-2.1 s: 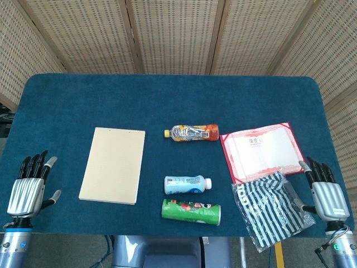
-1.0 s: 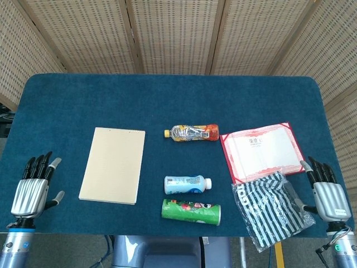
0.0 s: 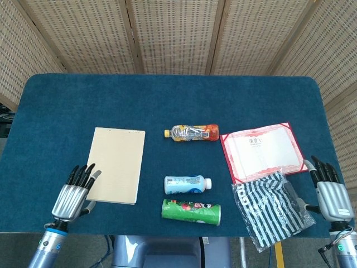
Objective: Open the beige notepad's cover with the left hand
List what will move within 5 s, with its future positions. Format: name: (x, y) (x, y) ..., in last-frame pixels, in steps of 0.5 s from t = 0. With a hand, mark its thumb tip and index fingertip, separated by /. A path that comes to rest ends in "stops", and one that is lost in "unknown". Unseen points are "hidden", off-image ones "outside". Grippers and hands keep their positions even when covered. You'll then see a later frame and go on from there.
beige notepad: (114, 165) (114, 165) (114, 165) (114, 165) (114, 165) (114, 165) (114, 163) (115, 159) (115, 154) (117, 147) (118, 144)
left robot hand: (94, 202)/(100, 171) (103, 203)/(110, 177) (105, 204)/(112, 178) (105, 203)/(113, 178) (107, 202)/(115, 178) (107, 201)/(114, 177) (107, 198)/(114, 175) (107, 193)/(114, 171) (107, 186)/(113, 165) (108, 178)/(114, 158) (109, 174)/(115, 154)

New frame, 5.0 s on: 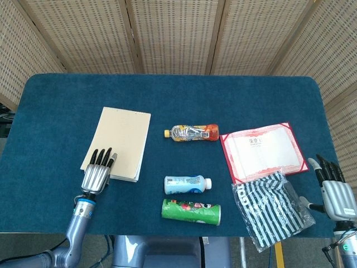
beige notepad: (118, 144) (117, 144) (117, 144) (116, 143) (115, 144) (114, 145) (112, 150) (109, 159) (106, 167) (102, 175) (97, 183)
left robot hand: (109, 174)/(115, 154) (107, 171)/(114, 152) (106, 167)/(112, 148) (103, 164)/(108, 147) (99, 158)/(103, 146) (95, 153)/(99, 145) (94, 160)/(98, 152) (91, 169)/(96, 161) (89, 180)/(92, 172) (85, 188)/(89, 180) (79, 198)/(84, 189)
right robot hand: (301, 198)/(309, 159) (302, 197)/(310, 158) (303, 195)/(312, 157) (304, 193)/(316, 155) (304, 193)/(317, 155) (305, 192)/(318, 154) (306, 192)/(319, 154) (306, 192)/(320, 154) (306, 193)/(319, 154) stops

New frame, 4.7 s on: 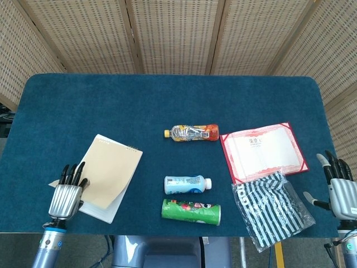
beige notepad: (100, 178) (95, 187) (90, 195) (86, 202) (86, 200) (86, 198) (86, 194) (87, 190) (89, 184) (95, 175) (101, 168)
left robot hand: (83, 192)/(87, 183) (77, 202)/(81, 193) (70, 212)/(75, 203) (65, 219)/(71, 209) (71, 195)/(77, 186) (78, 172)/(83, 163) (85, 155)/(89, 146) (89, 139)/(93, 131) (92, 128)/(95, 119) (101, 116)/(104, 107) (110, 109)/(113, 101)
right robot hand: (305, 193)/(318, 155) (304, 193)/(317, 155) (303, 193)/(315, 156) (302, 194)/(313, 156) (303, 194)/(315, 156) (305, 193)/(318, 155) (307, 192)/(321, 154) (308, 191)/(323, 153) (309, 190)/(324, 153) (310, 189)/(326, 152) (312, 189)/(328, 152)

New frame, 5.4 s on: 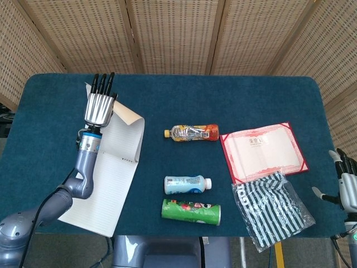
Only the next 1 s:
beige notepad: (103, 164) (110, 160) (112, 159)
left robot hand: (113, 106)/(115, 97) (115, 109)/(119, 92) (113, 112)/(116, 89)

